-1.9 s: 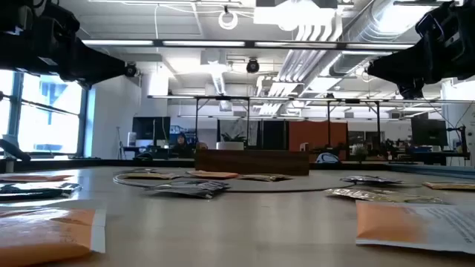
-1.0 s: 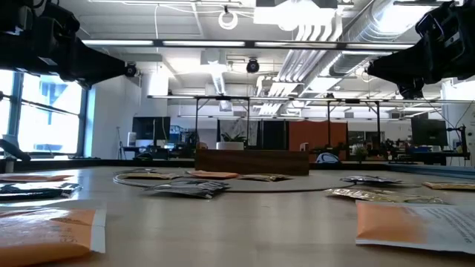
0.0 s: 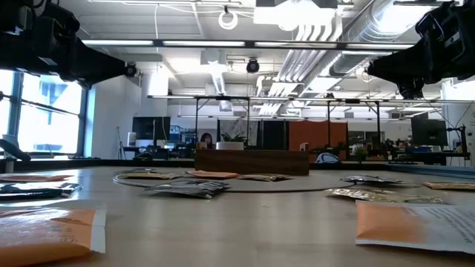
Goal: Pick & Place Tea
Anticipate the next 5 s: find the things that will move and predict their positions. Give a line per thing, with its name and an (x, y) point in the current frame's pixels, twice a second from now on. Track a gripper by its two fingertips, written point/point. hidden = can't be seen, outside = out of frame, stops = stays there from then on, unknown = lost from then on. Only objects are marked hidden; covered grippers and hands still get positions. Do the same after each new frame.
robot's left gripper: (129, 71)/(126, 66) (129, 71)/(126, 66) (129, 71)/(126, 66) (129, 71)/(126, 66) (129, 65)/(126, 59) (126, 58)/(119, 49) (126, 40)/(119, 30) (128, 53)/(122, 41) (128, 48)/(123, 34) (160, 43)/(159, 33) (189, 29)/(189, 16)
robot's right gripper: (373, 66)/(369, 71) (373, 66)/(369, 71) (373, 66)/(369, 71) (373, 66)/(369, 71) (373, 66)/(369, 71) (371, 71)/(367, 71) (372, 57)/(368, 63) (371, 24)/(366, 33) (336, 53)/(329, 59) (383, 133)/(369, 134) (385, 185)/(372, 177)

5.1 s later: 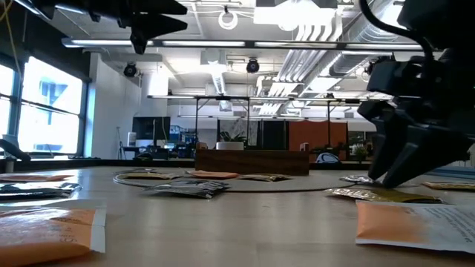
dark green tea packet: (370, 180) (365, 179) (351, 169) (336, 160) (330, 158) (328, 157) (326, 156) (324, 155) (322, 154) (315, 150) (304, 142)
robot's left gripper: (189, 26)/(189, 12) (189, 25)/(188, 10) (189, 24)/(188, 9) (189, 23)/(187, 8) (186, 34)/(185, 20) (211, 80)/(211, 72) (279, 121)/(284, 117) (309, 140)/(317, 140) (310, 140)/(316, 140) (311, 143)/(312, 143) (295, 132)/(295, 132)
robot's right gripper: (382, 188)/(370, 180) (373, 188)/(364, 180) (363, 183)/(363, 183) (323, 135)/(323, 135) (312, 134)/(312, 134) (309, 135)/(309, 135) (306, 131)/(306, 131) (303, 129)/(303, 129) (301, 127)/(301, 127) (299, 124)/(298, 123) (299, 66)/(298, 64)

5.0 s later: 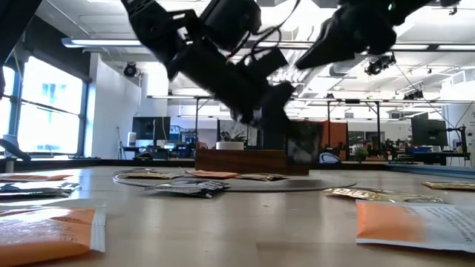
dark green tea packet: (304, 142) (291, 112) (283, 137) (272, 153) (274, 156) (274, 156) (274, 156) (274, 156) hidden hidden hidden
black foil tea packet: (188, 188) (188, 188) (188, 188) (188, 188) (188, 188) (188, 188) (188, 188) (187, 188) (183, 188) (192, 187) (202, 186)
round grey placemat: (235, 180) (235, 180) (235, 180) (235, 180) (235, 180) (235, 180) (235, 180) (235, 180) (235, 180) (243, 180) (247, 180)
yellow foil tea packet: (148, 176) (148, 176) (148, 176) (148, 176) (148, 176) (148, 176) (148, 176) (148, 176) (148, 176) (157, 176) (163, 176)
orange tea packet: (212, 174) (212, 174) (212, 174) (212, 174) (212, 174) (212, 174) (212, 174) (212, 174) (212, 174) (219, 174) (225, 174)
gold foil tea packet: (262, 177) (262, 177) (262, 177) (262, 177) (262, 177) (262, 177) (262, 177) (262, 177) (262, 177) (270, 177) (275, 177)
robot's left gripper: (295, 132)/(295, 132) (286, 110)/(286, 110) (282, 134)/(282, 134) (270, 138)/(275, 138) (275, 119)/(280, 118) (233, 53)/(236, 49) (171, 46)/(172, 41) (133, 90)/(133, 87) (114, 156)/(116, 155) (142, 187)/(148, 186) (155, 184)/(160, 182)
robot's right gripper: (299, 66)/(298, 64) (331, 47)/(330, 50) (331, 50)/(330, 52) (330, 49)/(329, 51) (331, 49)/(330, 51) (337, 76)/(335, 79) (286, 83)/(285, 84) (240, 129)/(231, 126) (213, 192)/(202, 174) (217, 189)/(205, 171) (221, 189)/(209, 171)

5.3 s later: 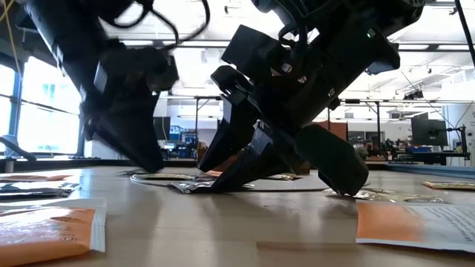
black foil tea packet: (208, 185) (208, 185) (225, 178) (234, 169) (243, 161) (261, 135) (288, 86) (278, 113) (273, 139) (275, 145) (275, 147)
gold foil tea packet: (383, 196) (383, 196) (385, 196) (395, 195) (405, 195) (413, 194) stops
round grey placemat: (249, 180) (249, 180) (260, 181) (258, 181) (256, 181) stops
yellow foil tea packet: (166, 177) (166, 177) (183, 179) (181, 179) (178, 179) stops
gold foil tea packet: (278, 177) (278, 177) (289, 177) (287, 177) (285, 177) stops
robot's left gripper: (159, 168)/(165, 165) (172, 171)/(177, 171) (186, 184)/(192, 183) (185, 184)/(191, 184) (185, 185)/(190, 184) (190, 149)/(196, 146) (198, 142)/(204, 139) (220, 134)/(225, 129) (216, 138)/(220, 133) stops
robot's right gripper: (221, 189)/(209, 171) (221, 190)/(210, 172) (222, 186)/(213, 169) (226, 179)/(220, 165) (224, 173)/(223, 171) (267, 104)/(267, 103) (283, 69)/(283, 69) (273, 103)/(274, 103) (268, 133)/(268, 133) (271, 138)/(274, 137) (273, 113)/(277, 113)

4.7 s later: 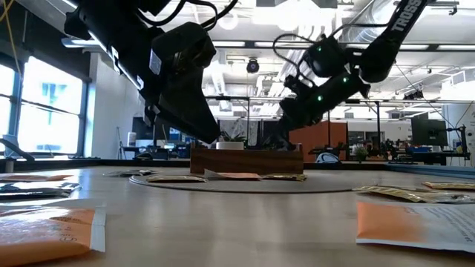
black foil tea packet: (275, 147) (275, 147) (275, 148) (275, 148) (275, 148) (274, 149) (274, 152) (274, 156) stops
robot's left gripper: (214, 139)/(219, 135) (214, 140)/(218, 135) (214, 140)/(218, 135) (213, 140)/(218, 135) (212, 141)/(217, 136) (212, 141)/(217, 136) (212, 141)/(217, 136) (213, 141)/(217, 136) (214, 139)/(219, 134) (228, 126)/(233, 120) (229, 126)/(234, 119)
robot's right gripper: (271, 130)/(275, 129) (273, 116)/(276, 115) (272, 129)/(276, 127) (272, 129)/(273, 129) (273, 120)/(273, 120) (287, 137)/(287, 137) (289, 140)/(289, 140) (284, 112)/(284, 112) (366, 4)/(363, 6) outside outside

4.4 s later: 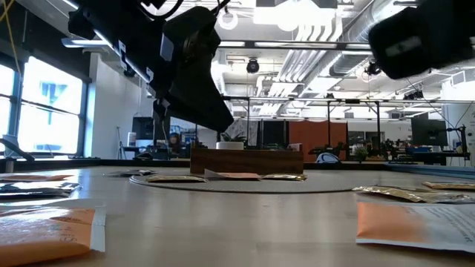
dark purple tea packet: hidden hidden hidden hidden hidden hidden (410, 205) (390, 202) (372, 187) (368, 174) (346, 130)
orange and white Tazo tea packet: (429, 225) (429, 225) (429, 225) (414, 224) (375, 221) (336, 218) (311, 216) (297, 216) (276, 217) (260, 218) (254, 218)
robot's left gripper: (227, 127)/(232, 121) (229, 126)/(234, 119) (229, 125)/(234, 119) (229, 125)/(234, 119) (229, 125)/(234, 119) (241, 116)/(246, 107) (303, 167)/(311, 159) (317, 197)/(326, 196) (325, 196)/(335, 194) (326, 196)/(335, 194) (274, 114)/(281, 109)
robot's right gripper: outside/(456, 56) outside outside (451, 216)/(418, 204) (391, 147)/(382, 145) (470, 198)/(420, 180) (459, 196)/(410, 174) (410, 213)/(374, 186) (369, 196)/(345, 175) (363, 182)/(358, 178) (347, 124)/(346, 123)

